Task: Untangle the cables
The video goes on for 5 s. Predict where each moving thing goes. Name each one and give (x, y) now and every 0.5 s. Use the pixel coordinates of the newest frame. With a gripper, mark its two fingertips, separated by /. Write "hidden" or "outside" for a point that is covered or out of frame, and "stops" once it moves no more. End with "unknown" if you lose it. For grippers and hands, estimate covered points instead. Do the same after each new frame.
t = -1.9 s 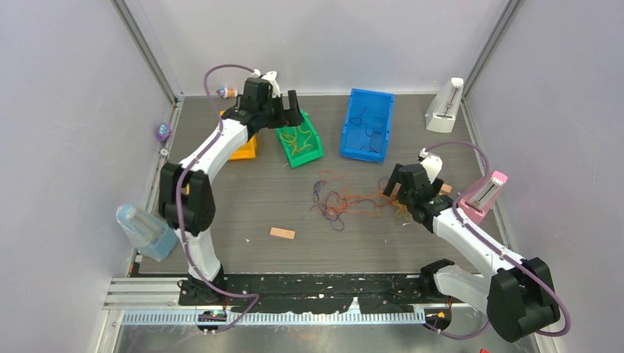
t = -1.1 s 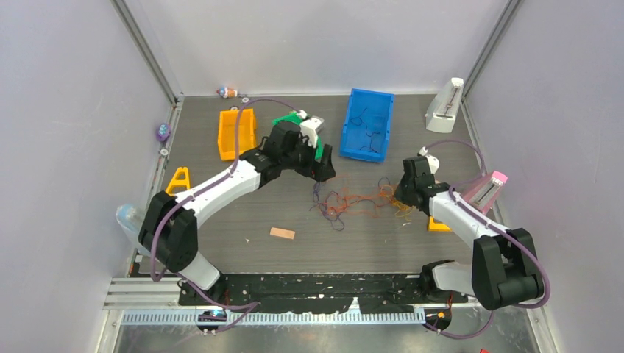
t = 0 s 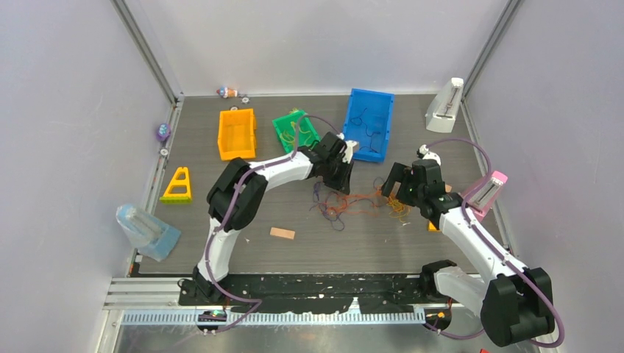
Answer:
long orange cable: (351, 198) (348, 191) (360, 166) (343, 152) (323, 140) (312, 141) (312, 142) (283, 128) (276, 136) (274, 140) (256, 153)
dark purple cable: (365, 196) (357, 194) (354, 179) (360, 184) (369, 191) (373, 194) (375, 206) (364, 204) (376, 192) (394, 193) (389, 193)
yellow cable: (397, 206) (393, 205) (371, 203) (365, 191) (362, 184) (363, 191) (360, 193) (360, 199) (394, 191) (414, 187) (417, 190)
tangled orange cable: (355, 204) (351, 202) (364, 192) (365, 191) (368, 192) (371, 196) (366, 204) (361, 208) (391, 202) (415, 199) (419, 202)
looped purple cable: (323, 197) (334, 195) (345, 176) (350, 189) (361, 198) (369, 197) (366, 214) (357, 216) (381, 207) (412, 206) (416, 207)
knotted purple cable: (333, 217) (336, 216) (338, 212) (353, 214) (371, 214) (371, 212) (362, 222) (352, 221) (386, 214) (418, 218) (419, 220)
robot's left gripper: (347, 191)/(349, 192) (354, 166)/(355, 166) (369, 133)/(369, 133) (358, 108)/(359, 109) (271, 85)/(272, 85) (259, 81)/(260, 81) (261, 83)/(261, 83) (225, 62)/(225, 62) (179, 77)/(180, 77) (162, 86)/(162, 85) (160, 90)/(160, 89)
robot's right gripper: (383, 188)/(408, 196) (363, 193)/(384, 195) (345, 191)/(363, 182) (364, 191)/(369, 192) (409, 199)/(410, 199) (387, 188)/(412, 195) (342, 193)/(362, 181) (335, 194)/(350, 189) (387, 194)/(392, 195) (428, 199)/(436, 208) (438, 203)/(439, 205)

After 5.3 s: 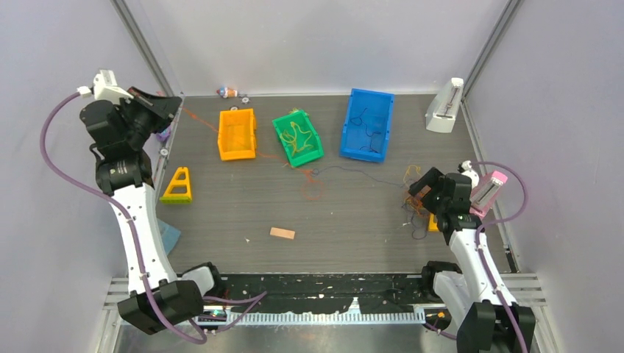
long orange cable: (256, 157) (252, 158) (248, 158) (248, 158) (246, 160) (237, 167) (235, 165) (232, 163) (235, 160) (240, 161) (211, 164)
dark purple cable: (386, 193) (376, 198) (369, 203) (369, 205) (367, 205) (359, 206) (358, 207) (358, 208) (362, 206) (390, 209) (399, 212)
yellow cable: (415, 190) (403, 192) (393, 192) (396, 188) (395, 189) (388, 195) (378, 195) (367, 195) (364, 194) (372, 190) (376, 187)
tangled orange cable: (416, 203) (399, 203) (385, 204) (386, 204) (388, 204) (384, 204) (371, 203) (358, 202) (355, 202) (366, 200) (368, 199)
looped purple cable: (413, 207) (402, 207) (392, 207) (392, 207) (392, 207) (390, 207) (380, 206) (370, 205) (367, 205) (372, 205) (372, 202)
knotted purple cable: (417, 220) (411, 220) (406, 221) (407, 221) (407, 221) (406, 221) (400, 220) (393, 219) (390, 217) (391, 218) (388, 214)
robot's left gripper: (179, 98)/(179, 97) (188, 107)/(189, 107) (187, 104)/(188, 104) (187, 103)/(187, 103) (179, 104)/(180, 104) (171, 106)/(172, 105) stops
robot's right gripper: (412, 186)/(433, 203) (357, 181)/(382, 178) (316, 189)/(334, 174) (302, 199)/(310, 183) (332, 194)/(333, 193) (375, 192)/(388, 191) (316, 190)/(335, 173) (304, 197)/(315, 173) (301, 193)/(302, 192) (402, 186)/(402, 187) (401, 189)/(418, 198)

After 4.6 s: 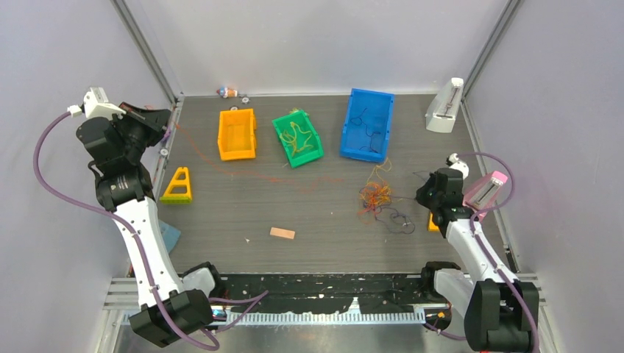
long orange cable: (240, 164) (199, 164) (207, 123) (198, 70) (231, 119) (234, 131) (237, 135) stops
dark purple cable: (403, 211) (397, 213) (395, 217) (395, 217) (395, 217) (395, 217) (395, 217) (395, 217) (395, 217) (376, 219) (372, 216)
yellow cable: (376, 187) (375, 187) (373, 190) (373, 190) (373, 190) (373, 190) (373, 190) (373, 190) (372, 193) (345, 197) (344, 193)
tangled orange cable: (371, 199) (367, 199) (364, 200) (364, 200) (364, 200) (364, 200) (364, 200) (364, 200) (364, 200) (334, 205) (331, 206)
looped purple cable: (375, 204) (371, 202) (368, 202) (368, 202) (368, 202) (368, 202) (368, 202) (368, 202) (368, 202) (346, 200) (345, 194)
knotted purple cable: (391, 216) (386, 213) (380, 210) (380, 210) (380, 210) (380, 210) (380, 210) (380, 210) (380, 210) (354, 212) (347, 212)
robot's left gripper: (166, 110)/(167, 110) (175, 104)/(175, 104) (166, 46)/(167, 45) outside (225, 89)/(225, 89) (226, 108)/(227, 108) (244, 126)/(245, 126) (236, 131)/(252, 124) (242, 137)/(264, 132) (267, 178)/(292, 180) (273, 183)/(296, 187)
robot's right gripper: (417, 191)/(418, 192) (394, 186)/(416, 197) (378, 178)/(402, 183) (378, 171)/(401, 175) (376, 171)/(399, 175) (375, 171)/(398, 175) (376, 171)/(398, 174) (378, 179)/(403, 184) (365, 194)/(386, 196) (327, 202)/(348, 200) (367, 191)/(393, 195)

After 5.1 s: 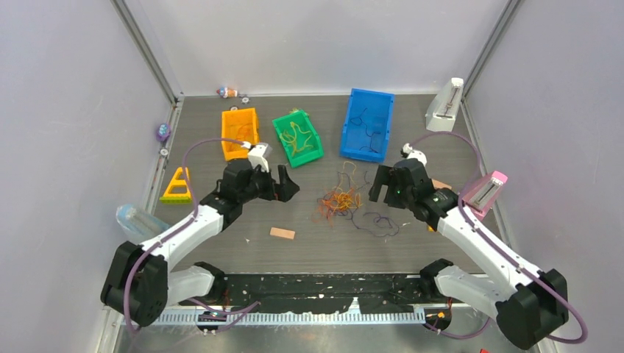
dark purple cable: (371, 216) (371, 216) (371, 216) (373, 206) (375, 195) (394, 167) (458, 158) (426, 142) (418, 84) (392, 62) (375, 103)
yellow cable: (344, 192) (344, 192) (344, 192) (342, 194) (340, 196) (310, 187) (276, 179) (277, 178) stops
tangled orange cable: (331, 206) (332, 205) (334, 205) (331, 206) (327, 207) (300, 197) (268, 190) (271, 188) stops
looped purple cable: (345, 193) (345, 193) (345, 193) (343, 190) (341, 186) (310, 179) (271, 175) stops
knotted purple cable: (346, 212) (346, 212) (346, 212) (343, 212) (339, 214) (308, 205) (275, 198) (278, 196) stops
robot's left gripper: (277, 183)/(299, 187) (307, 192)/(326, 202) (313, 195)/(331, 203) (320, 198)/(337, 207) (325, 205)/(325, 205) (295, 193)/(296, 194) (258, 186)/(259, 185) (265, 188)/(266, 188) stops
robot's right gripper: (370, 193)/(397, 198) (386, 218)/(413, 230) (370, 222)/(395, 227) (385, 219)/(386, 219) (404, 178)/(405, 178) (440, 134)/(442, 135) (496, 121)/(498, 122) (455, 105)/(456, 106) (434, 51)/(435, 52) (408, 18)/(409, 19) (384, 68)/(385, 69)

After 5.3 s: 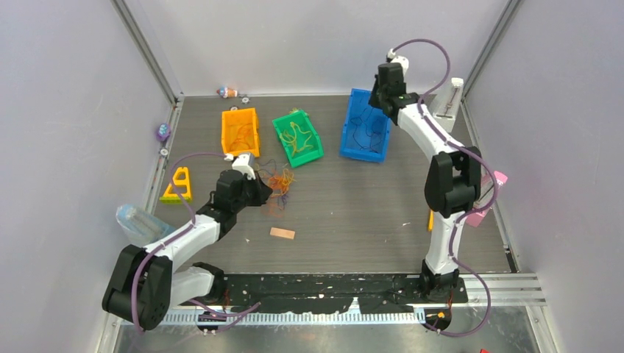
yellow cable: (283, 180) (302, 186) (324, 195) (325, 196) (335, 185) (345, 177) (351, 170) (352, 156) (351, 157) (350, 173) (349, 189)
tangled orange cable: (276, 188) (292, 196) (312, 201) (314, 200) (306, 193) (287, 187) (293, 189) (305, 196) (312, 200) (327, 204) (342, 209)
looped purple cable: (273, 172) (290, 179) (312, 185) (314, 185) (304, 182) (287, 181) (289, 182) (295, 188) (302, 194) (316, 195) (330, 197)
knotted purple cable: (283, 199) (299, 204) (316, 212) (318, 212) (310, 209) (296, 201) (295, 200) (299, 204) (306, 208) (323, 215) (340, 222)
robot's left gripper: (271, 189)/(271, 189) (290, 192)/(291, 193) (308, 196)/(309, 197) (310, 197)/(310, 197) (303, 195)/(303, 195) (269, 185)/(270, 185) (254, 187)/(275, 186) (297, 171)/(316, 186) (334, 169)/(344, 179) (349, 171)/(350, 172) (352, 172)/(352, 172)
robot's right gripper: (371, 98)/(376, 99) (350, 116)/(377, 119) (337, 200)/(355, 192) (334, 204)/(346, 198) (356, 180)/(357, 180) (425, 179)/(425, 180) (430, 168)/(431, 168) (385, 137)/(386, 137) (384, 125)/(385, 124) (369, 152)/(396, 148) (360, 188)/(379, 181)

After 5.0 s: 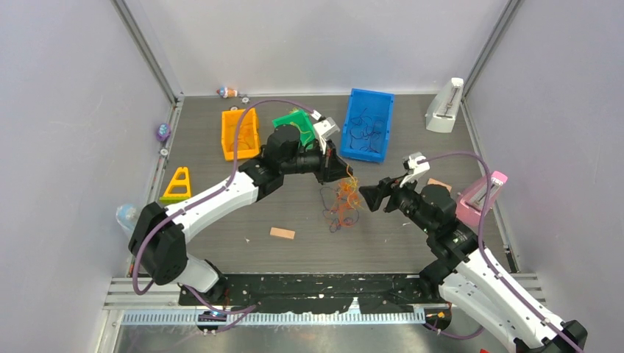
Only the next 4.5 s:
yellow cable: (349, 189) (350, 187) (334, 171) (297, 148) (282, 133) (290, 122) (293, 129) (296, 137) (300, 133) (302, 131)
tangled orange cable: (342, 209) (342, 212) (355, 210) (373, 207) (380, 208) stops
knotted purple cable: (340, 222) (343, 224) (354, 223) (366, 219) stops
robot's left gripper: (352, 172)/(352, 172) (356, 175)/(356, 175) (334, 155)/(334, 155) (255, 122)/(256, 122) (260, 107)/(261, 107) (271, 93)/(272, 93) (280, 104)/(281, 104) (282, 124)/(283, 124) (275, 125)/(293, 126) (272, 119)/(292, 121)
robot's right gripper: (360, 188)/(379, 181) (342, 196)/(359, 186) (356, 186)/(357, 186) (393, 195)/(398, 197) (380, 187)/(403, 194) (379, 184)/(403, 190) (380, 184)/(404, 189) (379, 185)/(403, 190) (380, 187)/(405, 193) (386, 186)/(411, 194)

